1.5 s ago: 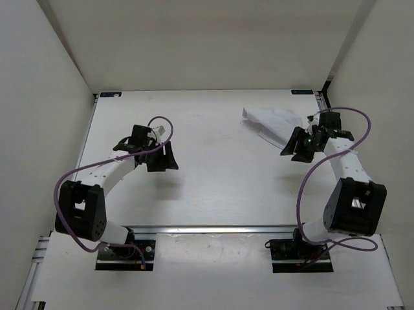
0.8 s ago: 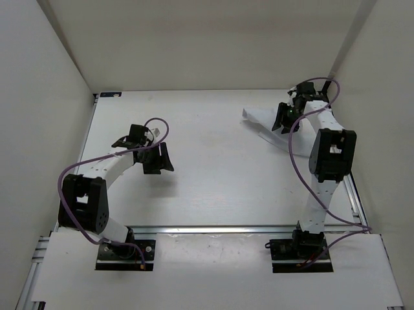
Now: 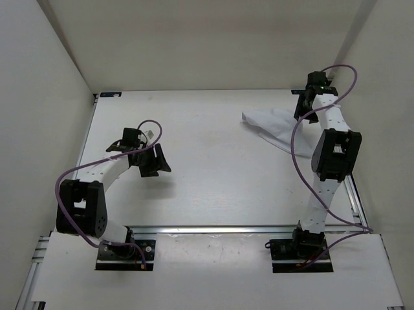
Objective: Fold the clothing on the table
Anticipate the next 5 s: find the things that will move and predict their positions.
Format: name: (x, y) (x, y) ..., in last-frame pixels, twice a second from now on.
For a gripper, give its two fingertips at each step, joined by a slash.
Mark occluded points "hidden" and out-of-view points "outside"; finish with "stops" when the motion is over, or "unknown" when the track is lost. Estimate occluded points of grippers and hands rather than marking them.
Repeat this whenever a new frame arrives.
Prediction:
white cloth garment: (282, 129) (256, 142) (229, 156) (208, 164) (218, 139) (225, 120) (202, 147) (190, 161) (190, 161) (190, 162) (203, 162)
robot's left gripper: (159, 174)/(170, 170) (159, 174)/(170, 169) (163, 166)/(174, 162) (183, 147)/(196, 147) (194, 157)/(194, 157) (202, 113)/(202, 113) (161, 165)/(169, 161) (189, 158)/(201, 156) (188, 161)/(201, 158) (189, 169)/(198, 166) (215, 161)/(215, 161)
robot's right gripper: (298, 120)/(309, 122) (268, 136)/(268, 136) (231, 138)/(236, 139) (239, 132)/(244, 133) (247, 134)/(251, 136) (260, 134)/(264, 136) (252, 140)/(256, 141) (237, 143)/(241, 144) (250, 147)/(254, 148) (252, 150)/(256, 151) (257, 147)/(262, 148)

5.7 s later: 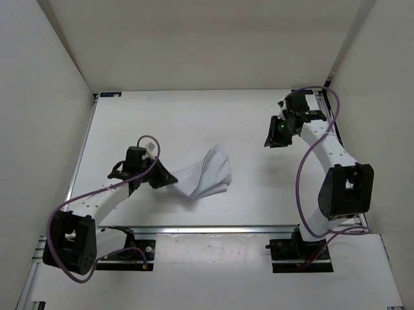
white cloth garment: (207, 175) (204, 175) (201, 176) (200, 175) (201, 175) (201, 175) (199, 175) (202, 172) (198, 167) stops
robot's left gripper: (177, 180)/(177, 180) (172, 187)/(172, 187) (166, 179)/(167, 179) (166, 172)/(168, 170) (168, 169)/(169, 168) (166, 170)/(168, 168) (169, 158)/(169, 158) (174, 147)/(173, 147) (161, 139)/(163, 130) (158, 141)/(169, 140) (154, 155)/(164, 160)
robot's right gripper: (266, 145)/(270, 146) (235, 153)/(240, 153) (229, 144)/(234, 143) (231, 149)/(235, 149) (230, 160)/(234, 160) (230, 157)/(232, 157) (233, 161)/(233, 161) (233, 165)/(233, 165) stops

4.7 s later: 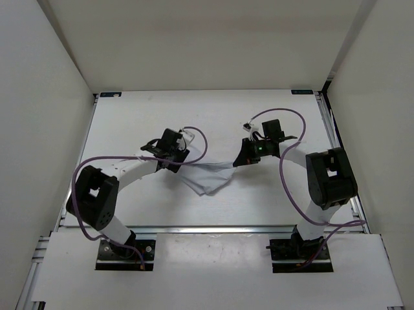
white cloth garment: (200, 169) (201, 169) (203, 169) (203, 169) (203, 168) (203, 168) (204, 168) (203, 169) (202, 165) (214, 162) (219, 163)
robot's left gripper: (166, 159)/(175, 165) (164, 153)/(173, 157) (156, 156)/(161, 155) (167, 161)/(174, 160) (167, 162)/(174, 158) (175, 158)/(180, 155) (179, 160)/(179, 160) (189, 134)/(189, 134) (175, 119)/(179, 111) (189, 142)/(189, 142) (206, 153)/(206, 153)
robot's right gripper: (233, 165)/(233, 165) (234, 166)/(234, 166) (238, 166)/(238, 166) (238, 166)/(238, 166) (237, 164)/(237, 164) (237, 162)/(237, 162) (238, 162)/(238, 162) (236, 163)/(236, 163) (236, 167)/(236, 167) (249, 153)/(250, 154) (253, 140)/(255, 140)

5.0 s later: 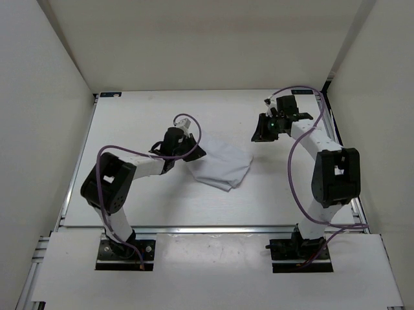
white cloth garment: (219, 163) (217, 168) (208, 175) (202, 178) (202, 178) (202, 177) (203, 176) (204, 176) (205, 176) (206, 175) (212, 117)
robot's left gripper: (206, 153)/(206, 153) (201, 169)/(201, 169) (194, 186)/(195, 186) (171, 166)/(180, 164) (156, 161)/(165, 158) (161, 152)/(167, 150) (172, 152)/(178, 152) (166, 151)/(172, 150) (169, 158)/(175, 157) (175, 157)/(175, 157) (177, 92)/(177, 92)
robot's right gripper: (253, 140)/(255, 140) (254, 148)/(256, 149) (249, 162)/(253, 164) (237, 155)/(241, 158) (232, 161)/(232, 161) (235, 160)/(235, 160) (233, 157)/(233, 157) (235, 157)/(235, 157) (235, 156)/(235, 156) (235, 156)/(235, 156) (252, 107)/(252, 107)

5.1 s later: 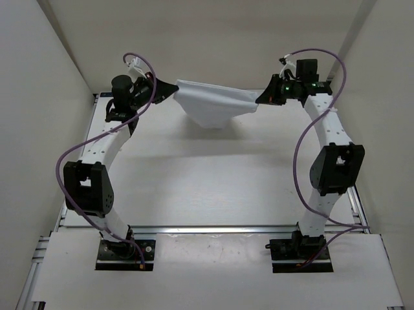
white cloth garment: (214, 103) (213, 125) (213, 134) (214, 142) (214, 150) (213, 163) (212, 166) (212, 165) (213, 163) (213, 160) (213, 158)
robot's left gripper: (177, 87)/(177, 87) (172, 99)/(172, 99) (176, 96)/(176, 96) (175, 73)/(175, 73) (177, 136)/(177, 136) (173, 161)/(173, 161) (172, 160)/(172, 160) (176, 155)/(176, 155) (177, 152)/(177, 152) (169, 138)/(175, 134) (176, 150)/(176, 150)
robot's right gripper: (257, 102)/(257, 102) (258, 101)/(258, 101) (260, 95)/(260, 95) (266, 82)/(266, 82) (253, 135)/(253, 135) (251, 154)/(251, 154) (248, 152)/(248, 152) (247, 147)/(247, 147) (247, 146)/(247, 146) (251, 127)/(254, 129) (254, 150)/(262, 155)

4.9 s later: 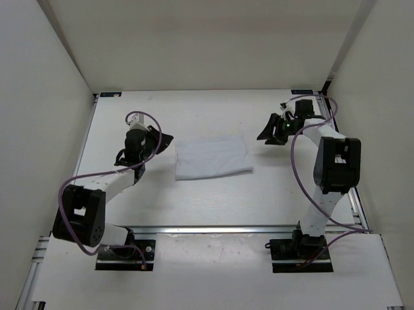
white cloth garment: (213, 158) (213, 158) (213, 158) (214, 158) (215, 159) (217, 160) (216, 160) (216, 160) (212, 161) (207, 163) (203, 164)
robot's left gripper: (171, 137)/(171, 137) (180, 159)/(180, 159) (183, 164)/(183, 164) (176, 156)/(176, 156) (176, 163)/(176, 163) (177, 163)/(177, 163) (193, 168)/(193, 168) (194, 168)/(194, 168) (189, 168)/(189, 168) (185, 170)/(185, 170) (183, 172)/(183, 172)
robot's right gripper: (257, 139)/(264, 143) (245, 154)/(252, 157) (245, 156)/(251, 158) (249, 147)/(259, 152) (245, 144)/(252, 149) (241, 158)/(241, 158) (257, 155)/(257, 155) (231, 147)/(231, 147) (204, 157)/(204, 157) (191, 156)/(199, 161) (204, 145)/(205, 146)

